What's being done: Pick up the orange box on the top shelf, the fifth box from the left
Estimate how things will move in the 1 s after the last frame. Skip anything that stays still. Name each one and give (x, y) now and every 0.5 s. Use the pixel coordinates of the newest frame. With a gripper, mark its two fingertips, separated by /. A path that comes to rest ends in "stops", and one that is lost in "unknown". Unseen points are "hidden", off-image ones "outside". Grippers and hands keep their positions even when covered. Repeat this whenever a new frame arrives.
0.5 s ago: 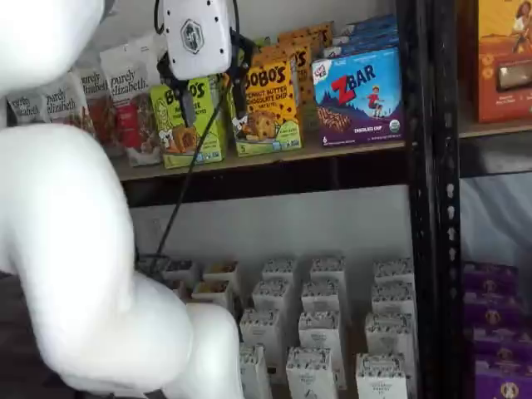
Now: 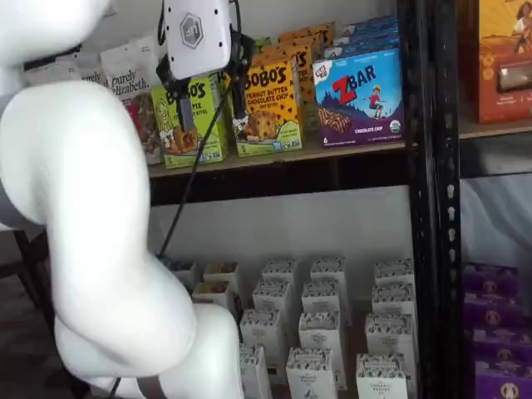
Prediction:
gripper: (192, 126)/(240, 116) (197, 124)/(244, 114) (201, 116)/(247, 109)

